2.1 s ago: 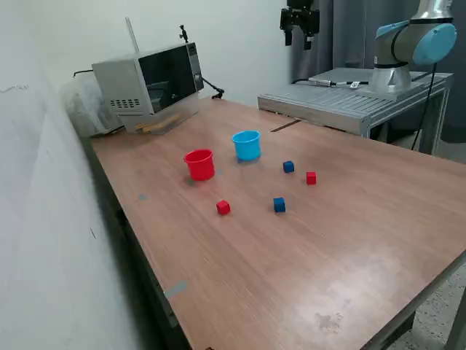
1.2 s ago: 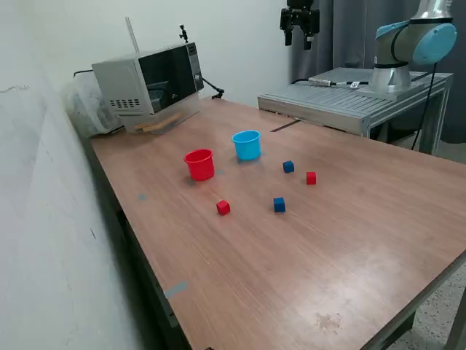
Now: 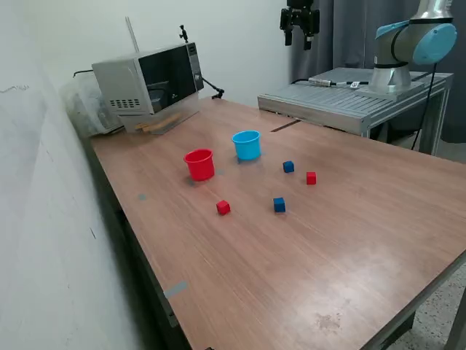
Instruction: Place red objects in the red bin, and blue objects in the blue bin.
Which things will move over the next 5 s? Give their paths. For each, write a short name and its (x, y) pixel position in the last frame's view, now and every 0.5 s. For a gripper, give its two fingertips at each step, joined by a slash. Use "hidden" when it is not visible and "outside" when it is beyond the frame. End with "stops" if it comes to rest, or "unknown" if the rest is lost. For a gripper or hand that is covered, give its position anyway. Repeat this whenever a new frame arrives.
gripper: (289, 45)/(306, 50) (289, 45)/(307, 49) (291, 48)/(310, 49) (297, 65)/(319, 65) (301, 103)/(322, 106) (301, 131)/(323, 136) (291, 143)/(311, 149) (286, 149)/(306, 155) (286, 151)/(305, 158) (282, 152)/(298, 160) (284, 152)/(296, 162)

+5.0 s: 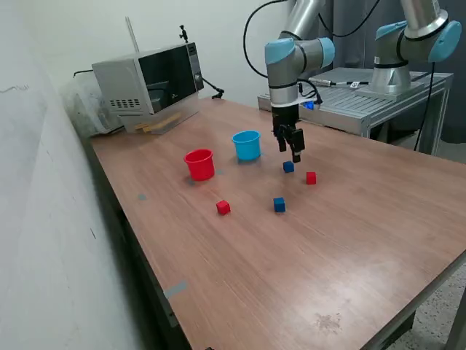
blue cube: (288, 167) (288, 167) (288, 167) (288, 167) (288, 167) (288, 167) (281, 160) (272, 151) hidden hidden hidden
gripper: (284, 152)/(296, 162) (286, 155)/(298, 165) (284, 157)/(297, 168) (280, 156)/(293, 169) (281, 157)/(294, 169) (287, 165)/(292, 170) (283, 164)/(283, 164) (263, 143)/(263, 143) (245, 128)/(245, 128) (248, 121)/(259, 133) (281, 133)/(306, 142)

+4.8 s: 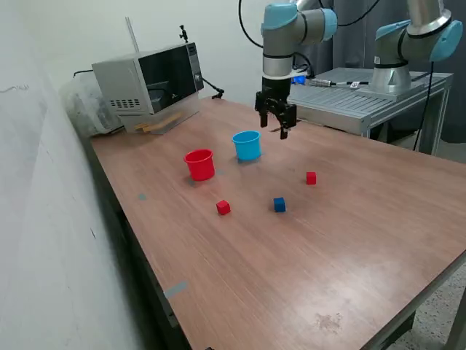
blue cube: (279, 205) (279, 205) (279, 205) (279, 205) (279, 205) (279, 205) (279, 205) (279, 205) (278, 205) (274, 194) (265, 166)
gripper: (265, 127)/(283, 138) (298, 143)/(331, 150) (307, 161)/(336, 171) (307, 169)/(329, 182) (298, 182)/(314, 199) (286, 188)/(298, 207) (278, 188)/(287, 207) (277, 190)/(287, 209) (281, 203)/(281, 203) (278, 199)/(278, 199) (267, 152)/(267, 152)

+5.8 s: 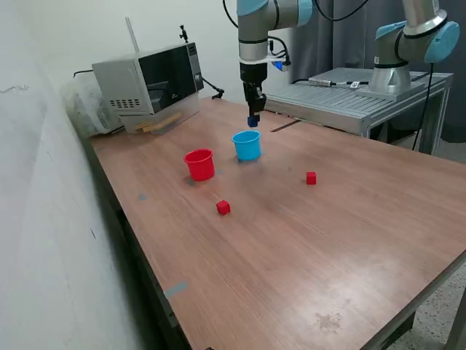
blue cube: (253, 122) (247, 119) (240, 122) hidden hidden hidden hidden hidden hidden hidden hidden
gripper: (255, 119)/(255, 119) (248, 117)/(248, 117) (241, 120)/(241, 120) (249, 110)/(260, 121) (277, 118)/(306, 121) (300, 126)/(333, 121) (307, 151)/(340, 146) (309, 173)/(341, 166) (299, 178)/(331, 172) (293, 177)/(325, 172) (308, 178)/(308, 178)

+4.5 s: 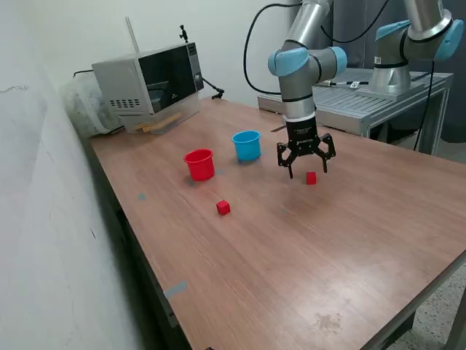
red cube: (311, 178) (307, 178) (276, 160) (232, 136) (211, 135) (203, 140) (198, 141) hidden hidden hidden hidden
gripper: (293, 177)/(325, 172) (308, 178)/(308, 178) (277, 159)/(277, 159) (230, 135)/(230, 135) (211, 136)/(211, 136) (204, 141)/(204, 141) (199, 142)/(199, 142) (190, 137)/(210, 145) (211, 143)/(234, 150) (237, 154)/(262, 163) (238, 170)/(260, 183)

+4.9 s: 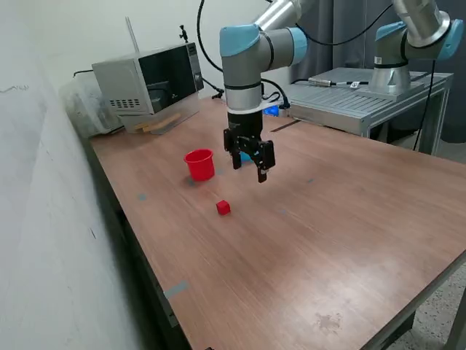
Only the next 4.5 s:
gripper: (239, 168)/(262, 180) (233, 180)/(253, 193) (226, 190)/(244, 204) (223, 195)/(242, 209) (220, 196)/(240, 210) (215, 194)/(234, 208) (222, 204)/(222, 204) (224, 203)/(224, 203) (215, 192)/(215, 192) (201, 161)/(201, 161)

